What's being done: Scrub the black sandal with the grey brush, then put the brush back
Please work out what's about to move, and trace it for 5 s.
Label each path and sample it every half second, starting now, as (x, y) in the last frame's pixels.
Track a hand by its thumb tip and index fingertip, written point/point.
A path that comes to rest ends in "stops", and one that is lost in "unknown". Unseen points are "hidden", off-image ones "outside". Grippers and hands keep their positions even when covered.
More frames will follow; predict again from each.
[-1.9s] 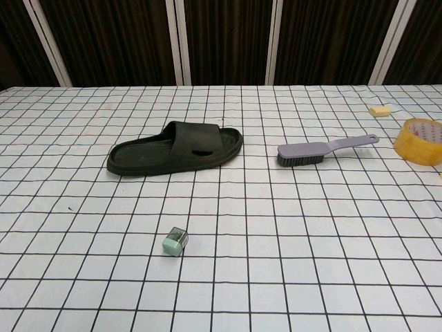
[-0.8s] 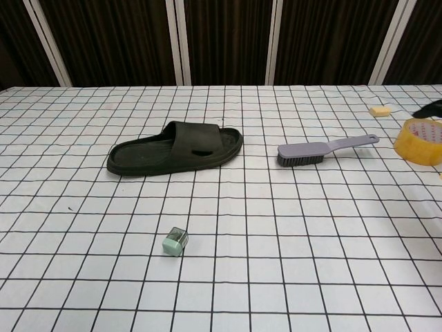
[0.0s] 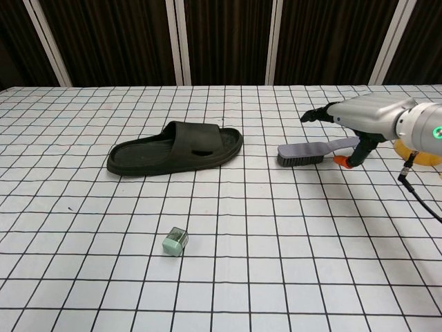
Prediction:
grey brush: (320, 150) (320, 150) (320, 150) (320, 150) (320, 150) (320, 150) (320, 151) (320, 151) (320, 151) (315, 150) (304, 138)
right robot hand: (334, 159)/(301, 120) (303, 158)/(276, 130) (300, 159)/(276, 139) (307, 155)/(287, 140) (311, 155)/(292, 141) (311, 156)/(294, 143) (310, 158)/(294, 144) (310, 158)/(294, 145) (309, 158)/(294, 145) (303, 158)/(290, 142) (292, 146)/(279, 129)

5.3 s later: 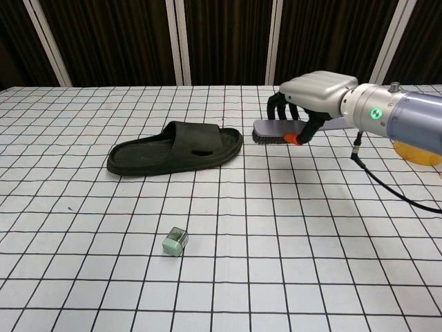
grey brush: (296, 129) (265, 115) (244, 108) (234, 108) (221, 114) (204, 126) (205, 131) (214, 132) (232, 133) (227, 134) (210, 135)
left robot hand: outside (37, 170)/(72, 120) (84, 184)/(121, 139) (96, 198)/(132, 156) (91, 199)/(126, 158) stops
right robot hand: (285, 137)/(271, 120) (253, 122)/(240, 104) (232, 115)/(219, 97) (221, 114)/(208, 97) (208, 119)/(197, 101) (191, 128)/(183, 109) (192, 134)/(184, 116) (200, 136)/(193, 117) (217, 137)/(210, 119) (212, 138)/(206, 121) (197, 140)/(190, 121)

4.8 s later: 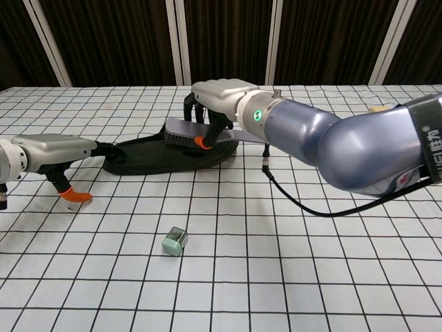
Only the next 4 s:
grey brush: (209, 135) (213, 135) (242, 136) (240, 120) (287, 118) (336, 156) (337, 165) (340, 168) (342, 169)
left robot hand: (91, 197)/(126, 156) (90, 196)/(125, 154) (85, 194)/(120, 152) (82, 196)/(122, 140) (61, 183)/(104, 111) (8, 193)/(55, 109) (17, 195)/(61, 115) stops
right robot hand: (195, 140)/(188, 121) (200, 140)/(193, 122) (227, 141)/(220, 124) (226, 126)/(218, 107) (274, 124)/(265, 104) (324, 163)/(314, 144) (325, 173)/(314, 155) (329, 177)/(307, 151) (328, 178)/(299, 143)

